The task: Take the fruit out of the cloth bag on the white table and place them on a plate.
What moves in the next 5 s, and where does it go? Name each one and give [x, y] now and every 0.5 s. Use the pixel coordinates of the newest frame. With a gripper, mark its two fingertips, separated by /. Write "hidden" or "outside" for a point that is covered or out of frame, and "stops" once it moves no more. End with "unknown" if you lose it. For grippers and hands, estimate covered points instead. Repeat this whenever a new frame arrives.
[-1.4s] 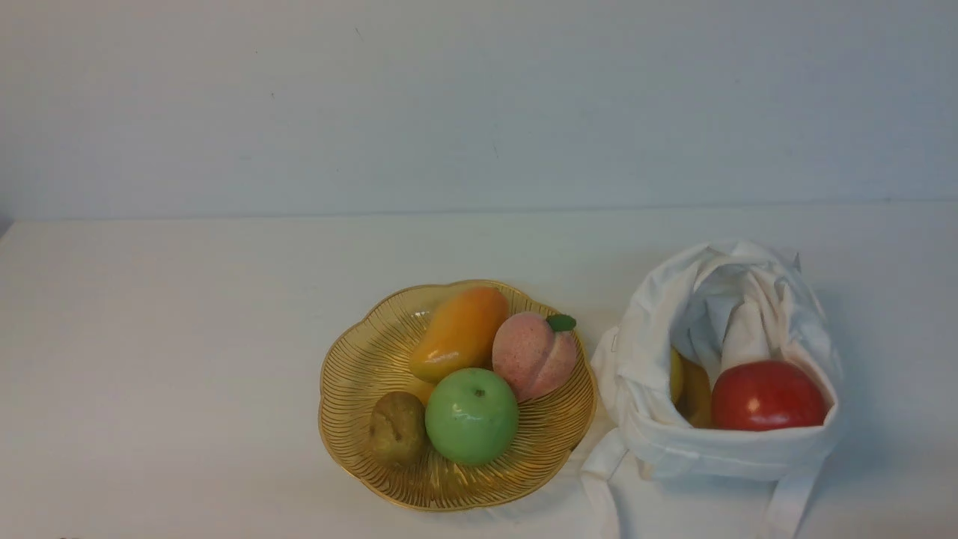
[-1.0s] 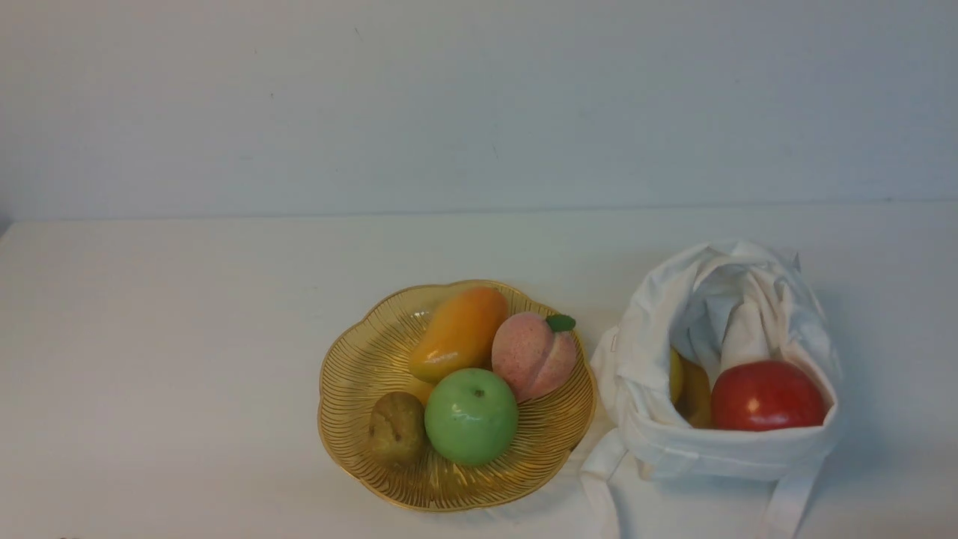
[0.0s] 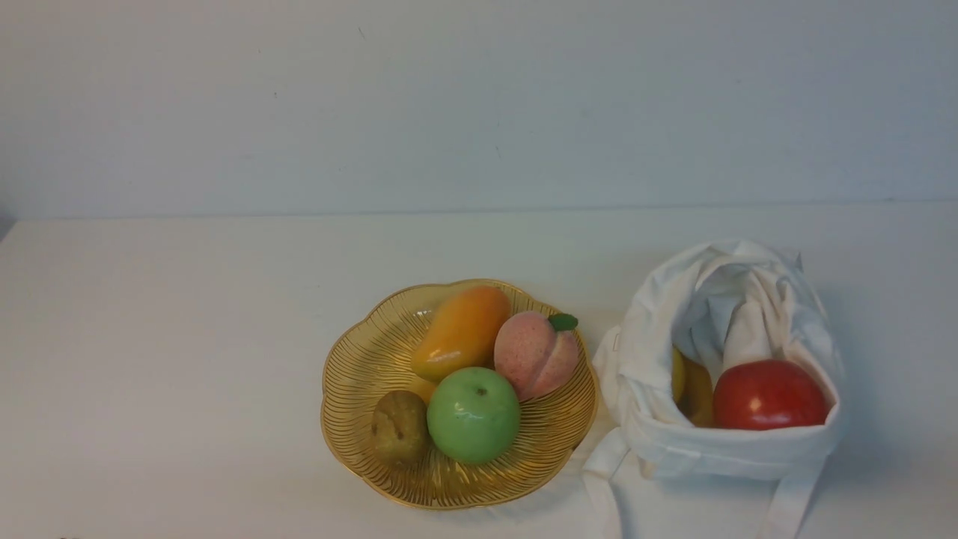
red tomato: [769, 404] [769, 404] [769, 404] [769, 404] [766, 416] [762, 428] [759, 440] [769, 469] [742, 376] [636, 324] [561, 395]
white cloth bag: [720, 368] [720, 368] [720, 368] [720, 368] [718, 376] [715, 384] [713, 392] [713, 409] [717, 404] [722, 396] [723, 394]
yellow banana: [686, 391] [686, 391] [686, 391] [686, 391] [686, 398] [686, 406] [686, 413] [700, 437] [700, 427] [699, 418] [699, 418]
robot's right gripper: outside outside outside [795, 342]/[796, 341] [725, 362]/[777, 349] [724, 392]/[798, 366] [710, 424]/[777, 389] [727, 452]/[784, 422] [728, 399]/[792, 372] [616, 238]/[681, 221] [532, 378]/[581, 346]

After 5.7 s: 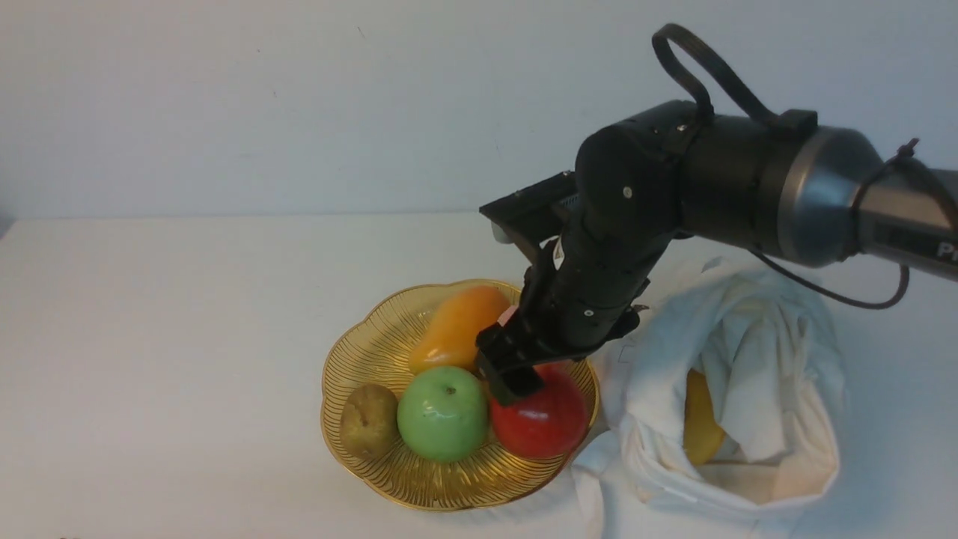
robot's right gripper: [502, 390]/[566, 350] [565, 200]/[604, 184] outside outside outside outside outside outside stops

